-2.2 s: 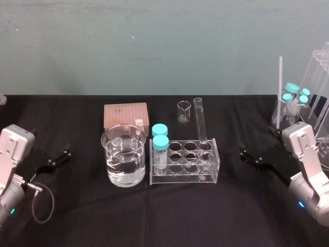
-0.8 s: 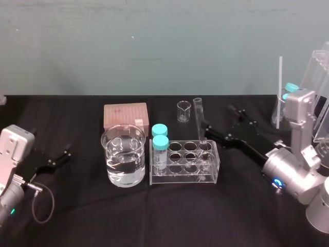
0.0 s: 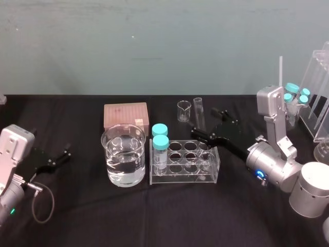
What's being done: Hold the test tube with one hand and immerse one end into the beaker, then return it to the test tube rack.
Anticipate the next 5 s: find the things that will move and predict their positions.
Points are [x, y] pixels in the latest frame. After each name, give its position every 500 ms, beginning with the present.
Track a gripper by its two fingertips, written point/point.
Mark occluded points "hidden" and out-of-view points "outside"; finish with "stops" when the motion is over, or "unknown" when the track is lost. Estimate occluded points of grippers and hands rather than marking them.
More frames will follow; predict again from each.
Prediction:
glass test tube: [202, 134] [202, 134] [202, 134] [202, 134] [202, 134] [202, 133] [204, 124] [206, 113] [216, 80] [226, 65] [228, 68]
robot's right gripper: [187, 122]/[210, 110] [183, 119]/[206, 107] [181, 123]/[204, 109] [183, 121]/[203, 110] [188, 118]/[198, 113] [191, 117]/[196, 114] [194, 112]/[199, 108] [198, 97]/[204, 93] [211, 57]/[217, 54] [221, 46]/[228, 42] [221, 50]/[228, 47]

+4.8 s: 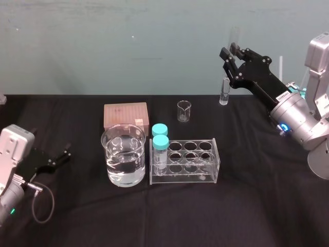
glass test tube: [229, 66] [227, 70] [225, 73] [218, 73] [167, 65] [118, 81] [118, 101] [120, 112] [122, 116] [123, 119] [124, 122]
robot's right gripper: [222, 49]/[228, 45] [219, 53]/[225, 50] [217, 56]/[224, 53] [209, 55]/[216, 51] [157, 47]/[163, 43] [106, 64]/[111, 59] [106, 87]/[110, 82] [108, 96]/[113, 91] [113, 99]/[117, 94] [112, 103]/[117, 99] [113, 106]/[117, 102]

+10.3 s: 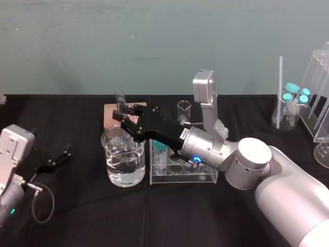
glass test tube: [124, 127] [124, 128] [124, 128] [124, 126] [123, 98] [158, 61] [191, 83] [210, 102] [211, 111] [211, 116] [209, 121]
robot's right gripper: [113, 112]/[117, 107] [113, 112]/[117, 108] [113, 112]/[117, 108] [112, 109]/[117, 105] [112, 79]/[116, 74] [151, 43]/[156, 37] [200, 63]/[206, 59] [202, 86]/[208, 83] [205, 97]/[211, 93] [204, 99]/[210, 96] [202, 104]/[207, 101]

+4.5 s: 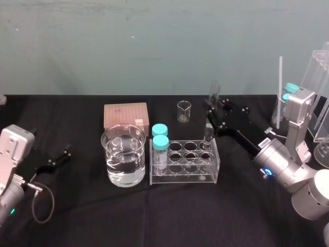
glass test tube: [211, 116] [209, 121] [209, 125] [209, 128] [209, 131] [208, 133] [208, 134] [209, 133] [206, 133] stops
robot's right gripper: [204, 99]/[210, 96] [202, 104]/[207, 101] [202, 108]/[207, 105] [202, 111]/[207, 108] [202, 114]/[208, 112] [202, 116]/[207, 113] [201, 117]/[207, 114] [198, 118]/[209, 112] [193, 120]/[214, 108] [234, 92]/[262, 81] [231, 131]/[258, 125]

